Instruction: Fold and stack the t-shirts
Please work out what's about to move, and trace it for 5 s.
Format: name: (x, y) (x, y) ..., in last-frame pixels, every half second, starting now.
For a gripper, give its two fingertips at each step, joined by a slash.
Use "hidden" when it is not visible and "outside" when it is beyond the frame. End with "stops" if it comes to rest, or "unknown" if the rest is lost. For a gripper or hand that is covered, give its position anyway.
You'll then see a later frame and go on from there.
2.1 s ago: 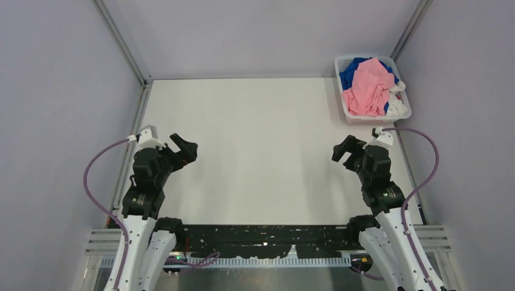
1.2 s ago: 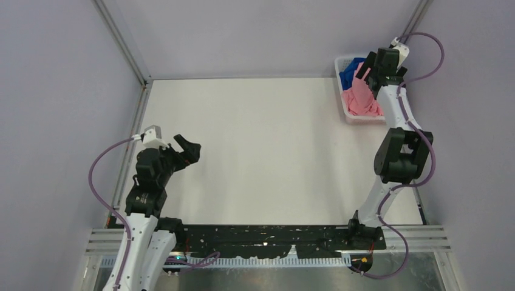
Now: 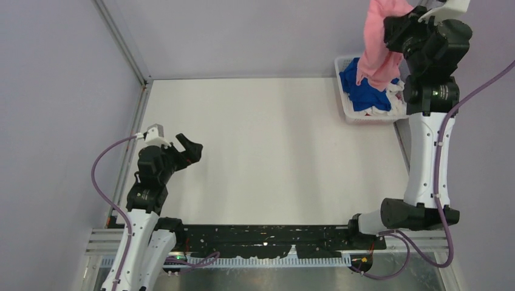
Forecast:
pink t-shirt: (384, 40) (285, 123) (262, 166) (268, 174) (268, 174) (269, 174) (268, 174) (270, 168) (271, 152) (256, 142) (264, 178)
robot's left gripper: (180, 153)/(200, 145) (176, 159)/(195, 148) (181, 163)/(199, 152) (204, 171)/(224, 162) (221, 170)/(240, 165) (234, 167)/(235, 167) (227, 170)/(228, 170) (223, 167)/(223, 167) (199, 125)/(199, 125) (145, 122)/(145, 121) (194, 152)/(194, 152)
robot's right gripper: (385, 20)/(389, 21) (276, 91)/(278, 90) (308, 147)/(330, 149) (295, 156)/(318, 153) (279, 155)/(301, 147) (277, 158)/(293, 149) (283, 160)/(295, 151) (302, 147)/(303, 146) (333, 122)/(334, 122) (339, 122)/(341, 121) (311, 154)/(326, 153)

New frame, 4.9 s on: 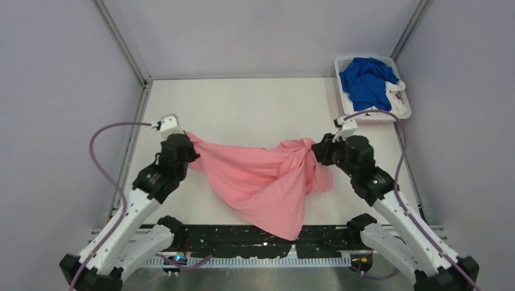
pink t-shirt: (263, 179) (267, 175) (268, 173) (268, 173) (265, 166) (251, 154) (220, 162) (217, 183) (248, 173) (253, 171) (253, 172)
robot's left gripper: (189, 143)/(190, 143) (195, 158)/(195, 157) (196, 166)/(196, 165) (196, 167)/(197, 167) (193, 158)/(193, 158) (163, 121)/(163, 120) (81, 118)/(81, 118) (91, 114)/(91, 114) (193, 94)/(194, 93) (197, 97)/(219, 93) (210, 123)/(228, 113)
robot's right gripper: (312, 146)/(318, 145) (300, 168)/(324, 165) (282, 225)/(301, 212) (291, 222)/(296, 219) (301, 185)/(303, 185) (340, 119)/(341, 119) (378, 112)/(379, 110) (366, 117)/(367, 115) (324, 110)/(326, 110) (303, 106)/(325, 107) (295, 138)/(316, 139)

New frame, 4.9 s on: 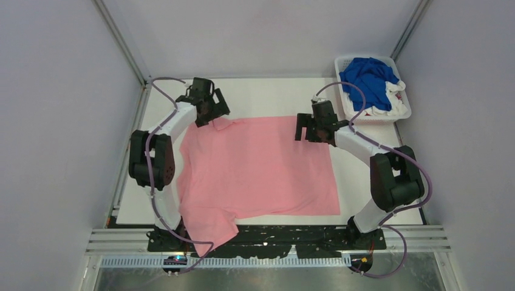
pink t-shirt: (253, 172) (253, 172) (253, 172) (253, 172) (254, 172) (259, 172) (263, 172) stops
robot's left gripper: (208, 122)/(227, 113) (217, 129)/(229, 119) (214, 134)/(226, 125) (216, 128)/(223, 122) (219, 132)/(225, 128) (226, 134)/(234, 129) (230, 131)/(237, 126) (234, 126)/(240, 122) (229, 133)/(235, 129) (225, 130)/(233, 125) (231, 126)/(237, 124)
robot's right gripper: (296, 137)/(317, 138) (292, 137)/(312, 139) (290, 138)/(310, 139) (292, 141)/(312, 142) (302, 146)/(322, 149) (315, 143)/(335, 150) (318, 148)/(338, 154) (319, 146)/(339, 152) stops

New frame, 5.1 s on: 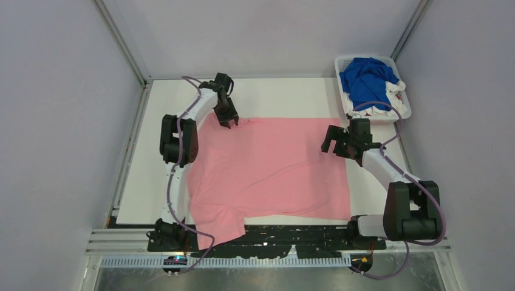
pink t-shirt: (265, 172) (265, 172) (265, 171) (265, 170) (265, 169) (265, 169) (265, 168) (263, 160) (262, 154) stops
robot's left gripper: (231, 127)/(237, 124) (234, 124)/(234, 124) (237, 115)/(238, 114) (245, 100)/(245, 100) (240, 93)/(255, 83) (215, 130)/(235, 123) (215, 150)/(235, 144) (215, 137)/(232, 130) (214, 119)/(231, 110) (210, 117)/(228, 107) (200, 190)/(223, 184)
robot's right gripper: (322, 147)/(343, 152) (324, 146)/(345, 151) (325, 145)/(346, 150) (325, 145)/(347, 149) (326, 144)/(348, 148) (319, 148)/(340, 153) (309, 153)/(328, 159) (304, 136)/(322, 142) (305, 129)/(323, 135) (314, 127)/(333, 134) (332, 150)/(351, 160)

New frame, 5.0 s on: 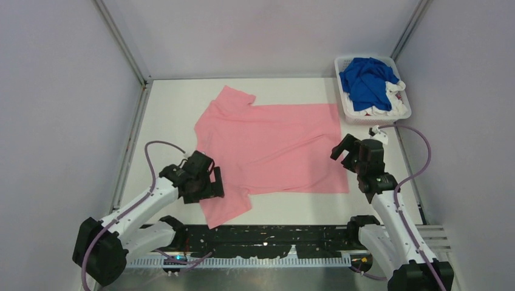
pink t-shirt: (262, 151) (262, 151) (262, 151) (262, 151) (262, 151) (262, 151) (262, 152) (263, 153) (264, 148) (266, 139) (265, 137)
robot's left gripper: (199, 200)/(222, 194) (206, 222)/(220, 220) (213, 222)/(214, 222) (217, 217)/(217, 217) (218, 216)/(219, 215) (217, 217)/(217, 217) (213, 221)/(213, 221) (219, 218)/(219, 218) (223, 173)/(224, 173) (217, 146)/(217, 145) (215, 133)/(216, 133)
robot's right gripper: (333, 150)/(352, 160) (335, 151)/(355, 162) (337, 154)/(356, 166) (335, 183)/(351, 197) (335, 184)/(344, 192) (341, 186)/(342, 186) (335, 193)/(336, 193) (336, 194)/(337, 194) (334, 174)/(335, 174) (342, 159)/(342, 160) (341, 153)/(342, 153)

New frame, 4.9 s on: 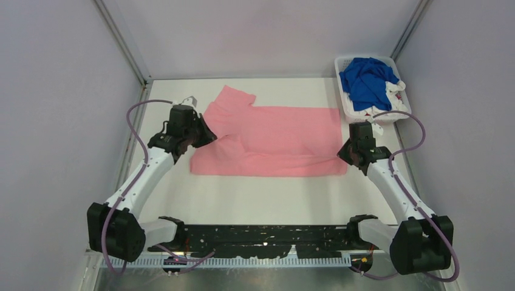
pink t-shirt: (266, 137) (265, 137) (265, 137) (268, 141) (273, 156) (275, 171) (275, 174) stops
robot's left gripper: (214, 137)/(215, 136) (202, 114)/(221, 105) (216, 146)/(233, 137) (221, 159)/(238, 151) (226, 182)/(244, 176) (225, 200)/(244, 195) (226, 204)/(245, 199) (218, 189)/(240, 185) (209, 123)/(231, 117) (219, 110)/(238, 107) (224, 122)/(242, 118)
robot's right gripper: (342, 154)/(342, 155) (333, 136)/(351, 148) (311, 145)/(330, 153) (307, 155)/(326, 163) (316, 175)/(336, 185) (323, 188)/(343, 199) (326, 192)/(346, 204) (330, 170)/(350, 181) (322, 156)/(344, 165) (324, 154)/(346, 161) (326, 154)/(347, 162)

